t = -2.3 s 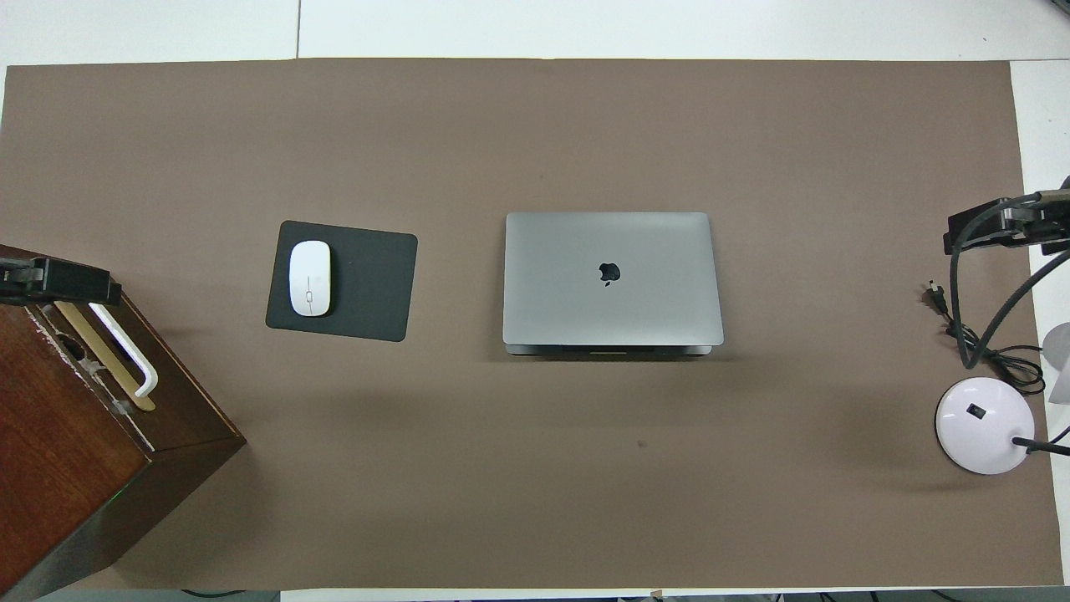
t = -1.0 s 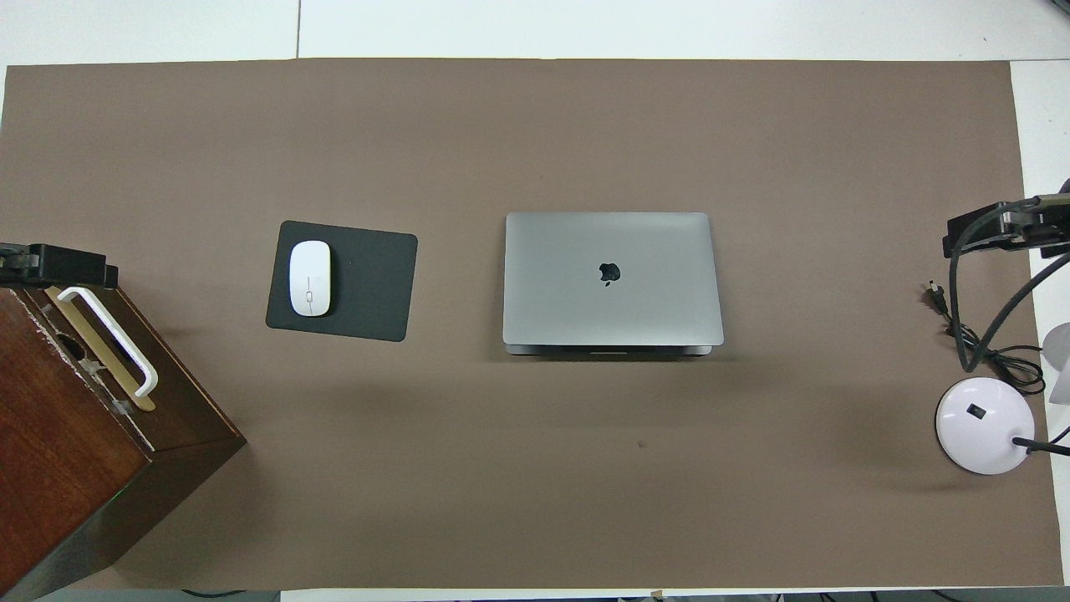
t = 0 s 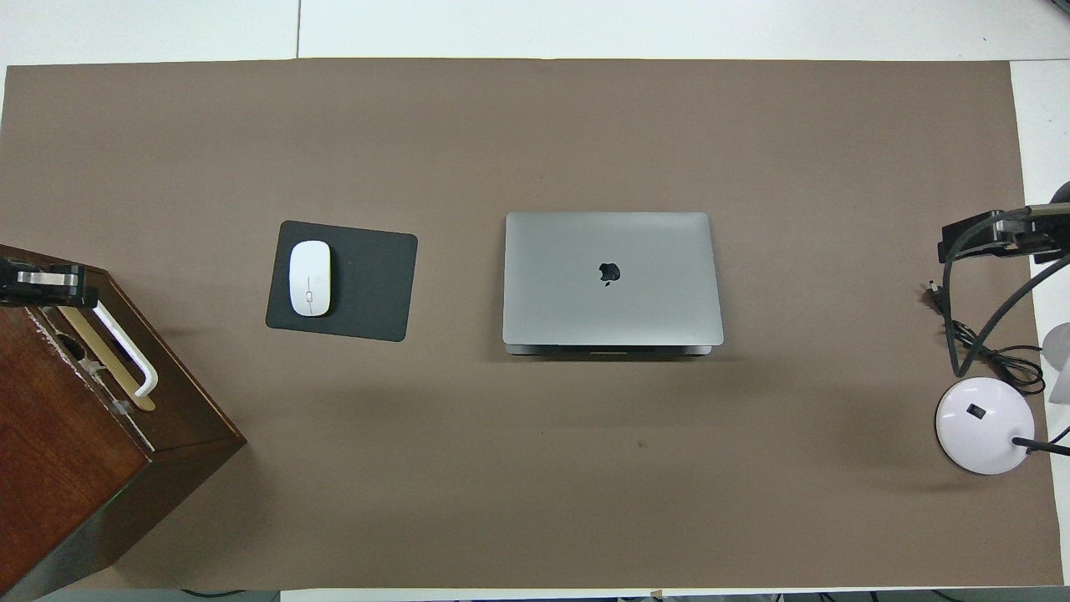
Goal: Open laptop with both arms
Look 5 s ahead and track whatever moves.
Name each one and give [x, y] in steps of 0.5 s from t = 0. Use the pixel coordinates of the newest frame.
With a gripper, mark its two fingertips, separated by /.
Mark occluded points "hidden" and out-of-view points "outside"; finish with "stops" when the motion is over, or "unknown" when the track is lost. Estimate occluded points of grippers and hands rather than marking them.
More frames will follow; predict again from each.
robot's left gripper: [87, 295]/[87, 295] [115, 298]/[114, 298] [223, 333]/[222, 332] [285, 337]/[285, 337] [363, 366]/[362, 366] [420, 387]/[420, 387] [467, 371]/[466, 371] [475, 361]/[474, 360] [500, 354]/[500, 353] [516, 355]/[515, 355] [521, 349]/[520, 349]
robot's right gripper: [1036, 252]/[946, 252] [1035, 248]/[945, 248] [1019, 240]/[932, 239] [826, 241]/[768, 223] [646, 295]/[607, 263] [583, 367]/[549, 334] [580, 388]/[550, 351] [600, 374]/[576, 334] [610, 366]/[585, 326] stops

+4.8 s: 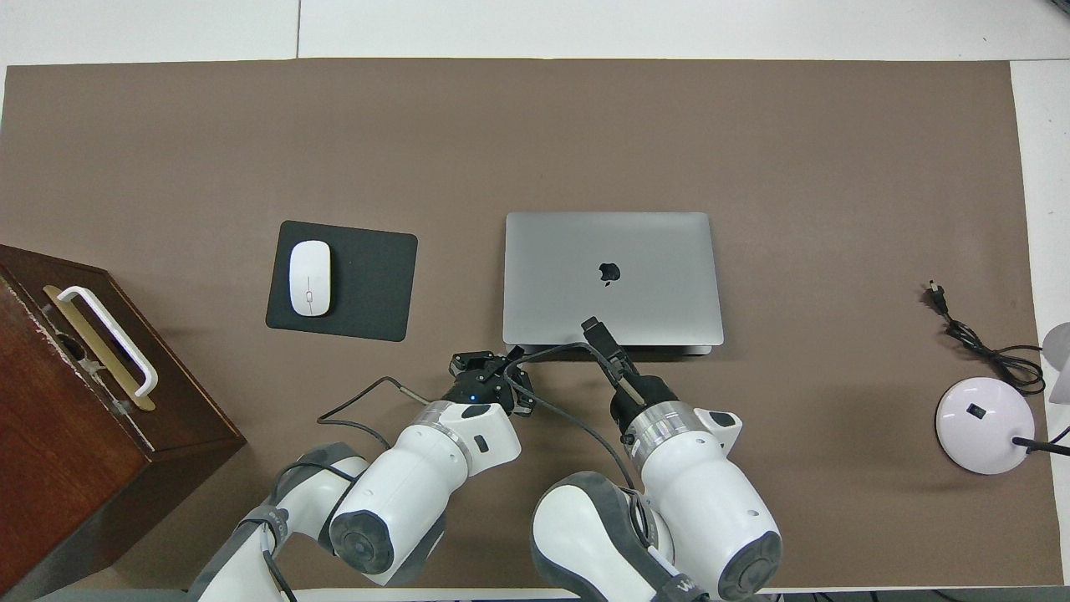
robot's right gripper: [614, 364]/[588, 324] [616, 362]/[590, 322] [618, 361]/[592, 321] [621, 359]/[595, 319] [621, 359]/[595, 319] [621, 358]/[595, 317] [619, 336]/[594, 294] [609, 350]/[583, 309] [618, 361]/[591, 321] [633, 347]/[606, 307] [627, 340]/[601, 299]

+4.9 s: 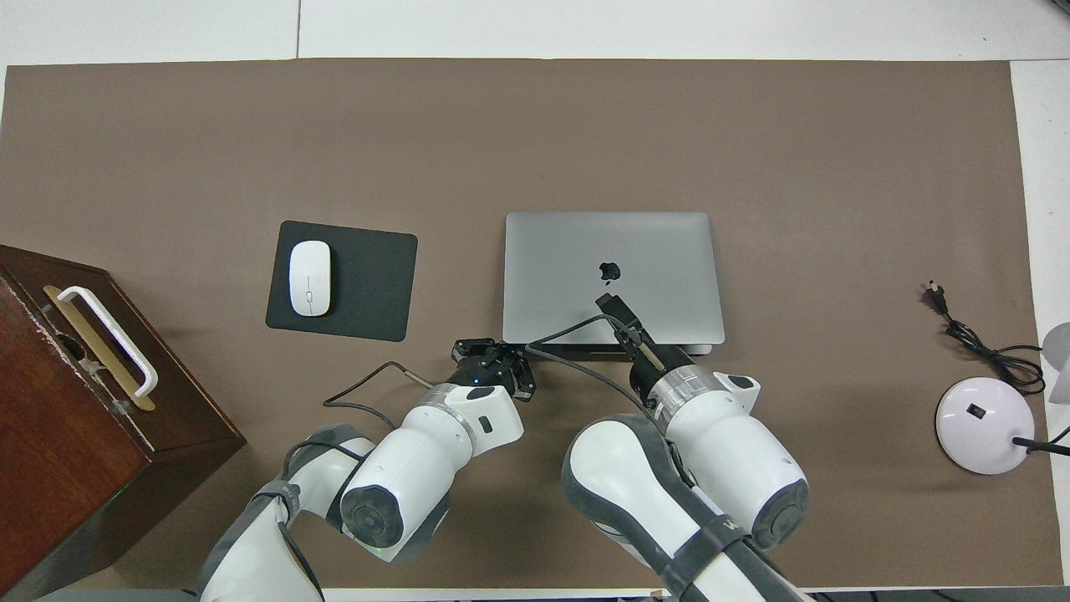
robot's right gripper: [628, 341]/[602, 301] [638, 326]/[608, 288] [637, 321]/[605, 286] [625, 329]/[591, 296] [614, 338]/[574, 311] [623, 334]/[578, 308] [645, 310]/[596, 281] [670, 283]/[618, 254] [693, 254]/[637, 227] [716, 226]/[653, 203] [727, 213]/[663, 192]

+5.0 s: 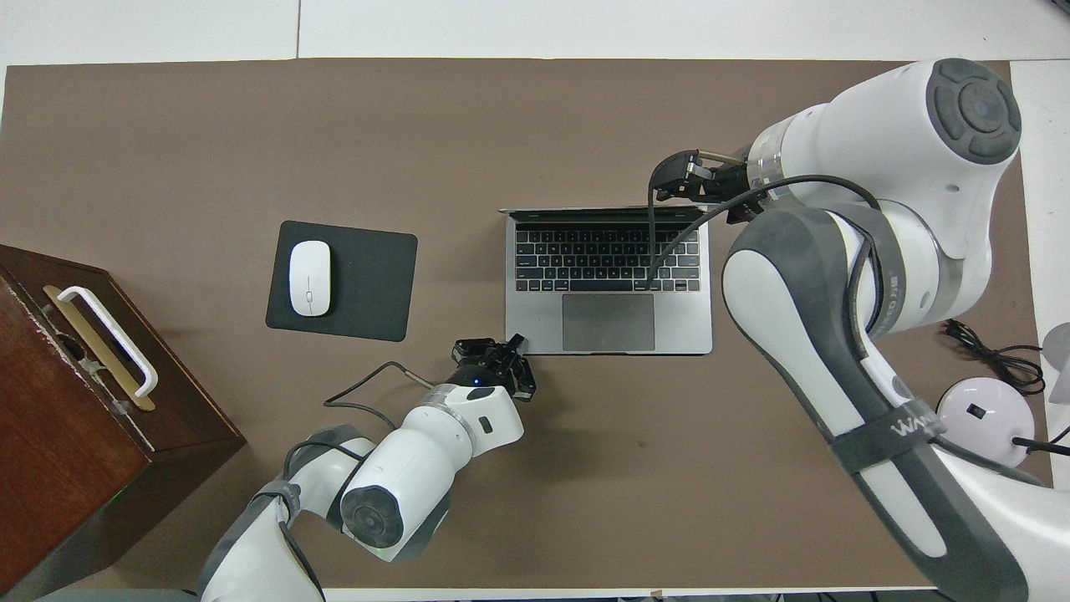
robot's left gripper: [520, 337]/[519, 337] [520, 337]/[519, 337] [520, 337]/[519, 337] [520, 337]/[519, 337] [520, 337]/[519, 336] [527, 331]/[526, 331] [529, 328]/[528, 328] [500, 333]/[499, 333] [443, 312]/[442, 311] [316, 309]/[315, 309] [246, 292]/[185, 290]
robot's right gripper: [727, 213]/[662, 192] [739, 202]/[674, 182] [754, 196]/[688, 178] [757, 185]/[691, 168] [869, 172]/[794, 166] outside/[981, 176] [1066, 166]/[977, 178] [1044, 183]/[958, 187] [1054, 197]/[966, 201] stops

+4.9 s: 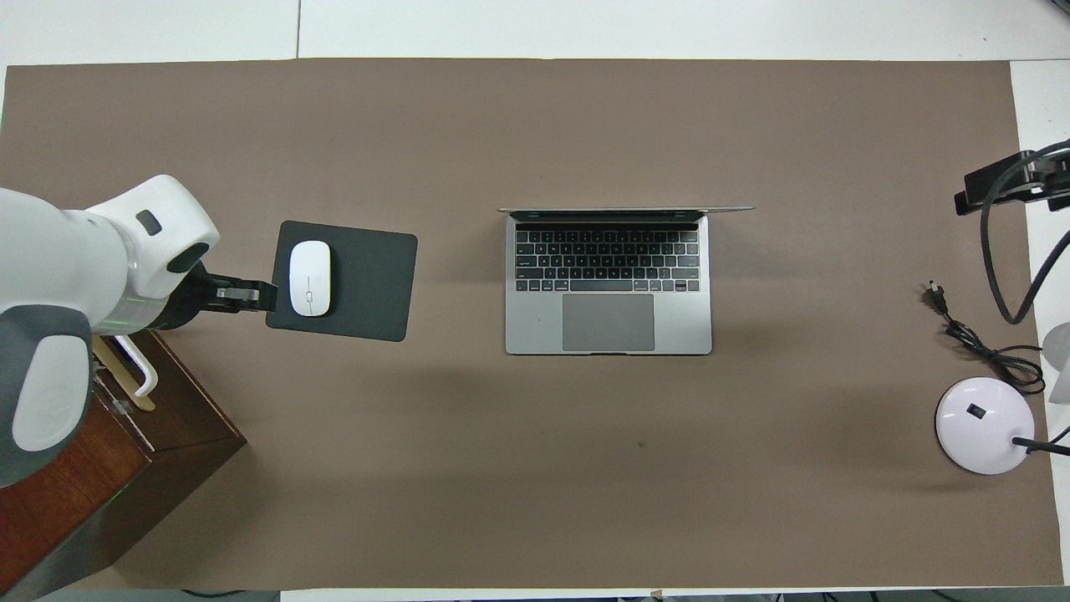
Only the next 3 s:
robot's left gripper: [267, 298]/[224, 295] [199, 287]/[117, 290] [156, 291]/[71, 298] [130, 265]/[39, 273] [139, 267]/[50, 275] stops

